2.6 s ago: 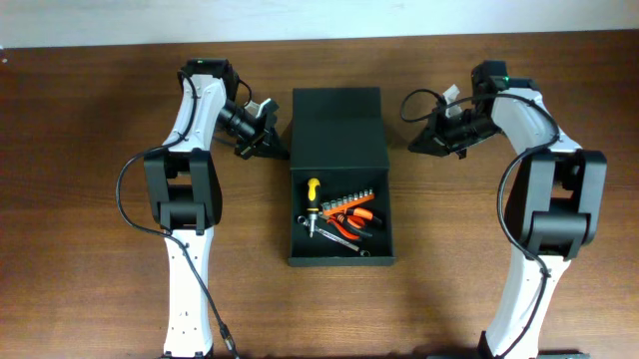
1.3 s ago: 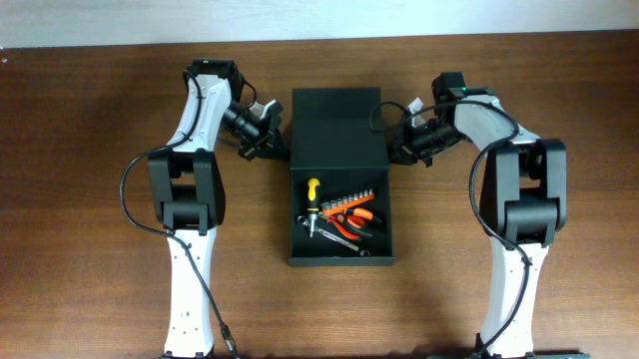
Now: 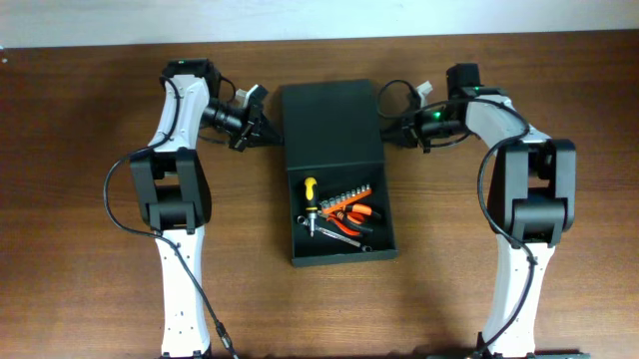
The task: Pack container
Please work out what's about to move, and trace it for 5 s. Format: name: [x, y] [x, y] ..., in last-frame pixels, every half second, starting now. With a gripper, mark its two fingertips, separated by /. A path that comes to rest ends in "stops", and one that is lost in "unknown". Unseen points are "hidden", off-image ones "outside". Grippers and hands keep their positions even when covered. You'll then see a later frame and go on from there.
dark green box with hinged lid: [336, 173] [336, 170] [336, 170] [336, 170] [336, 170] [336, 170] [335, 158] [336, 167] [341, 197] [343, 214] [340, 214]
robot's left gripper: [283, 141]/[283, 141] [290, 137]/[290, 137] [256, 140]/[256, 140] [249, 139]/[249, 139] [262, 138]/[262, 138] [291, 140]/[291, 140] [294, 139]/[294, 139] [297, 132]/[297, 132] [310, 112]/[310, 112] [352, 132]/[352, 132] [232, 110]/[232, 110]
robot's right gripper: [378, 134]/[378, 134] [380, 130]/[380, 130] [380, 130]/[380, 130] [380, 130]/[380, 130] [380, 129]/[380, 129] [380, 129]/[380, 129] [378, 121]/[378, 121] [379, 117]/[379, 117] [387, 129]/[387, 129] [399, 144]/[399, 144] [463, 172]/[463, 172]

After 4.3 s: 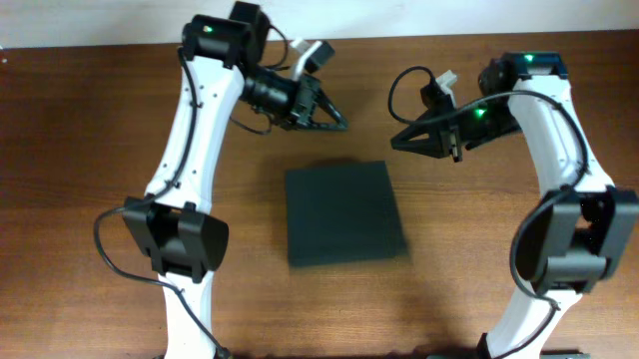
robot's left gripper: [351, 128]/[351, 128] [288, 119]/[288, 119] [194, 116]/[194, 116] [183, 236]/[186, 236] [172, 303]/[178, 302] [185, 292]/[190, 292] [159, 275]/[223, 269] stops
robot's right gripper: [393, 143]/[393, 143] [423, 165]/[423, 165] [513, 190]/[518, 191] [524, 288]/[534, 287] [521, 303]/[526, 302] [514, 341]/[521, 340] [470, 338]/[526, 334] [487, 329]/[549, 332] [487, 329]/[550, 332] [487, 329]/[550, 332] [528, 230]/[606, 222]

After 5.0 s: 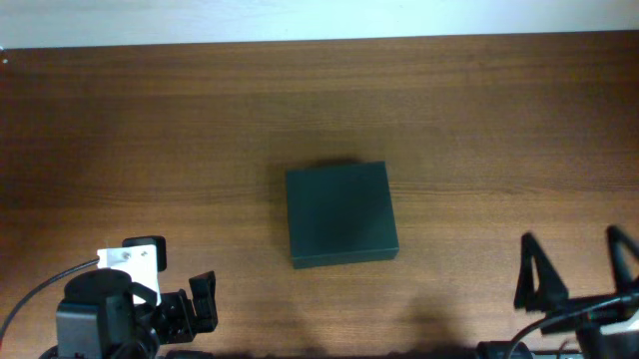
robot's left gripper: [159, 275]/[223, 269] [160, 275]/[223, 269] [160, 275]/[223, 269] [160, 275]/[223, 269] [160, 275]/[223, 269] [160, 275]/[223, 269] [160, 275]/[223, 269] [160, 275]/[223, 269] [159, 264]/[223, 259] [153, 217]/[222, 229] [150, 207]/[224, 219]
robot's right gripper: [528, 230]/[606, 222] [501, 210]/[575, 199] [481, 205]/[548, 194] [464, 205]/[523, 196] [455, 210]/[510, 201] [448, 218]/[500, 211] stops

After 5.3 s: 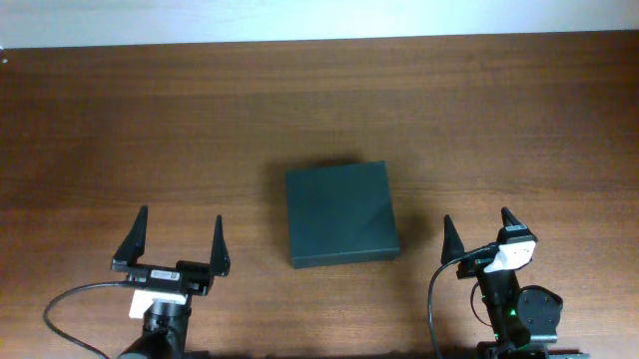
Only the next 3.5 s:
robot's left gripper: [158, 205]/[227, 217] [173, 208]/[232, 218] [176, 218]/[231, 225] stops

